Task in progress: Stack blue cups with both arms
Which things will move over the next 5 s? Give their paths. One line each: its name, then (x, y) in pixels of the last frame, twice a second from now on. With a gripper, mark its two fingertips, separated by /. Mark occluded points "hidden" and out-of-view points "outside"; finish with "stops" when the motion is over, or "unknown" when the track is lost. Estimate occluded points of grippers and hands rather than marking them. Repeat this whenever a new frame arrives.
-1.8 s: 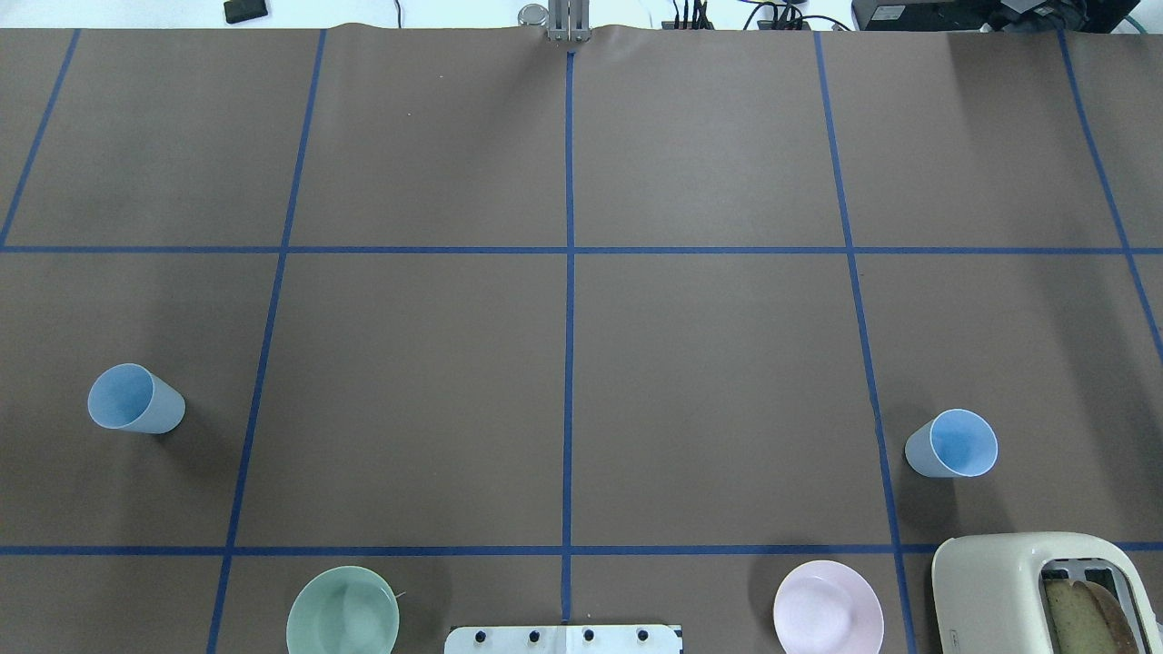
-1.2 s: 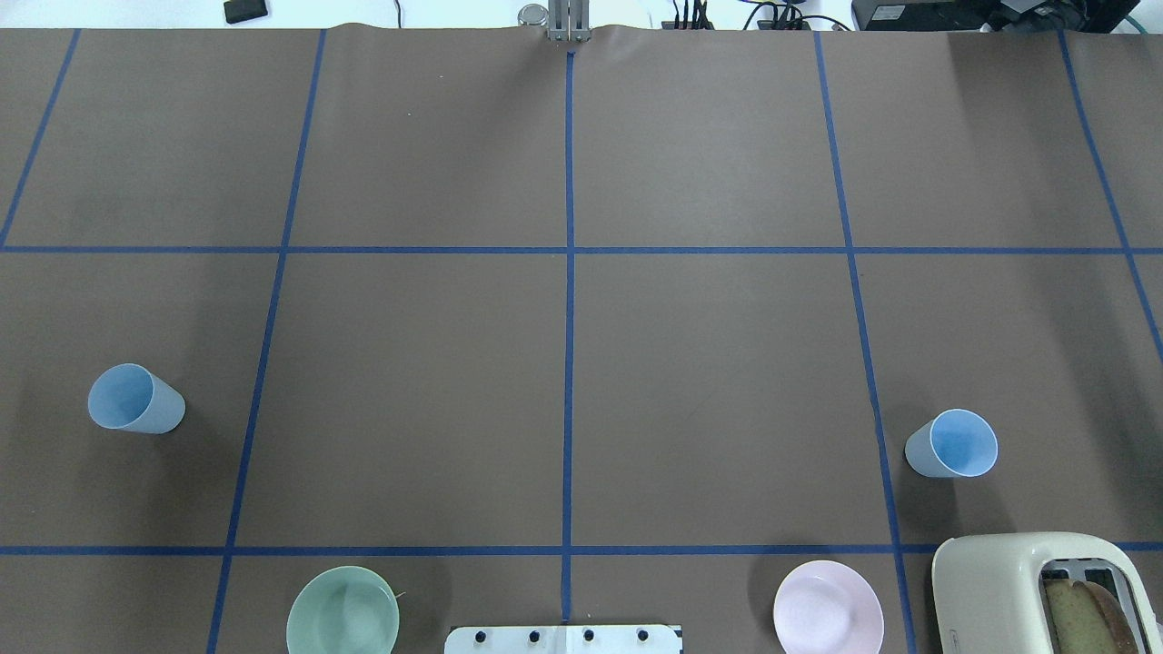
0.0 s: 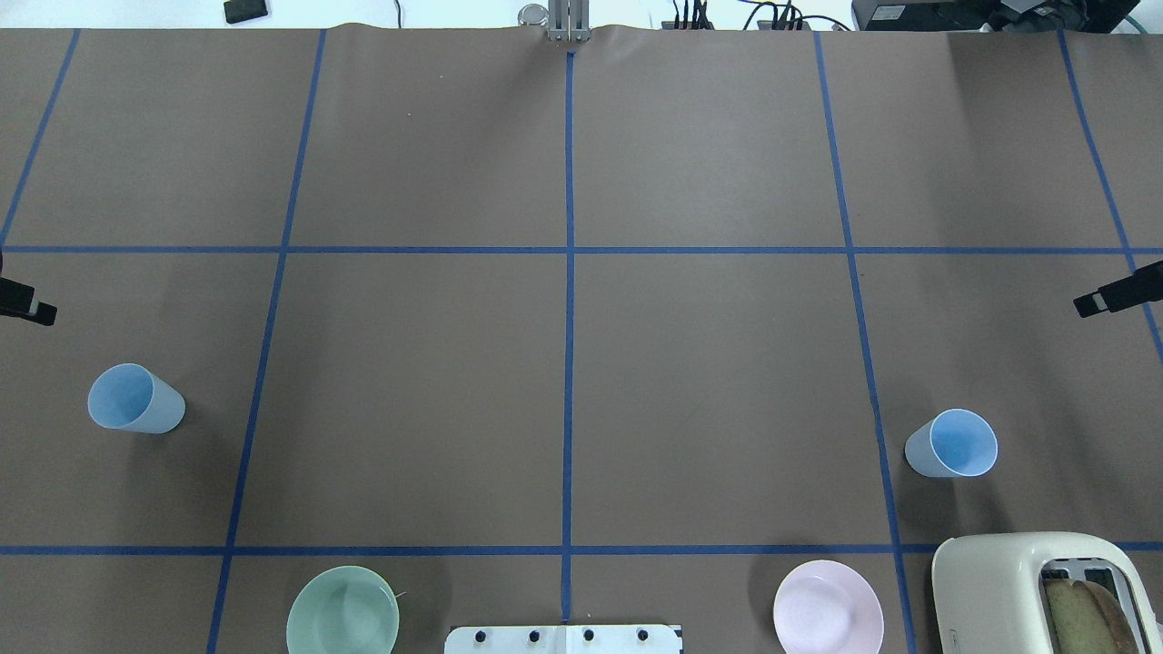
light blue cup: (136, 400) (136, 400) (136, 400) (136, 400) (137, 398) (138, 397) (144, 392) (161, 378) (234, 321) (336, 272) (449, 287)
robot's left gripper: outside/(48, 317) (10, 345)/(73, 342) (48, 369)/(111, 367) (61, 385)/(118, 384) (70, 393)/(122, 393) (90, 394)/(115, 394) (105, 393)/(109, 393) (118, 384)/(119, 384) (200, 323)/(201, 323) (303, 275)/(304, 275) (418, 291)/(419, 290)
robot's right gripper: (1081, 308)/(1132, 288) (1037, 340)/(1085, 316) (1027, 353)/(1074, 327) (1014, 360)/(1062, 333) (1006, 364)/(1053, 336) (993, 371)/(1040, 342) (989, 375)/(1035, 345) (983, 380)/(1029, 349) (971, 391)/(1017, 358) (963, 405)/(1009, 370) (955, 420)/(996, 384)

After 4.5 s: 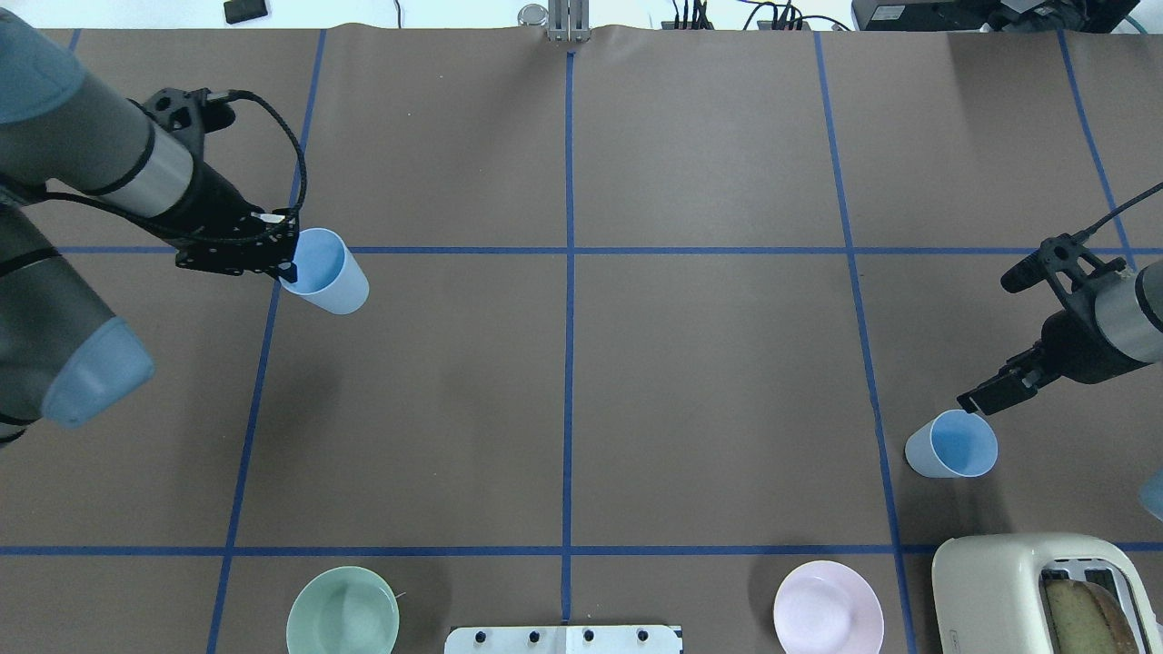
light blue cup: (325, 271) (440, 286) (482, 298) (518, 310) (542, 316) (555, 317) (566, 319) stops
light blue cup: (952, 445) (952, 445) (952, 445) (952, 445) (951, 446) (948, 448) (946, 451) (953, 448) (950, 432) (899, 372) (816, 317)
robot's left gripper: (291, 275)/(293, 275) (408, 289)/(410, 288) (480, 302)/(482, 301) (496, 311)/(498, 310) (513, 318)/(515, 318) (528, 321)/(529, 321) (534, 320)/(538, 319) (518, 323)/(558, 312) (518, 320)/(560, 309) (466, 296)/(513, 287) (345, 271)/(394, 267)
robot's right gripper: (963, 404)/(1009, 369) (956, 418)/(998, 382) (952, 429)/(989, 396) (963, 443)/(1001, 408) (961, 454)/(990, 424) (965, 451)/(980, 436) (967, 448)/(976, 439) (977, 435)/(978, 434) (978, 426)/(979, 424) (926, 364)/(928, 363) (846, 301)/(848, 300)

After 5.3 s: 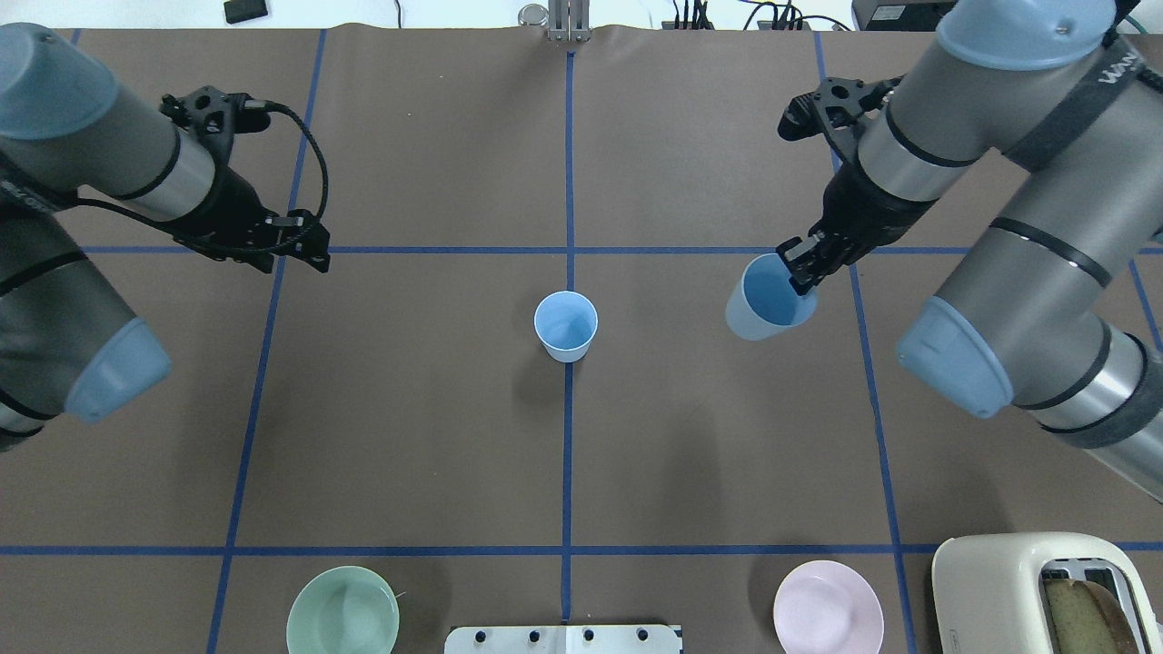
light blue cup: (770, 298) (697, 303) (624, 309) (573, 313) (574, 315) (567, 317) stops
robot's left gripper: (273, 264)/(323, 263) (125, 255)/(183, 262) (36, 262)/(98, 271) outside outside outside outside outside outside stops
robot's right gripper: (796, 290)/(798, 289) (674, 296)/(676, 295) (606, 299)/(608, 298) (601, 308)/(603, 307) (602, 308)/(604, 307) (594, 307)/(598, 306) (619, 260)/(663, 250) (751, 142)/(825, 133) (938, 70)/(1013, 64) (1108, 149)/outside outside

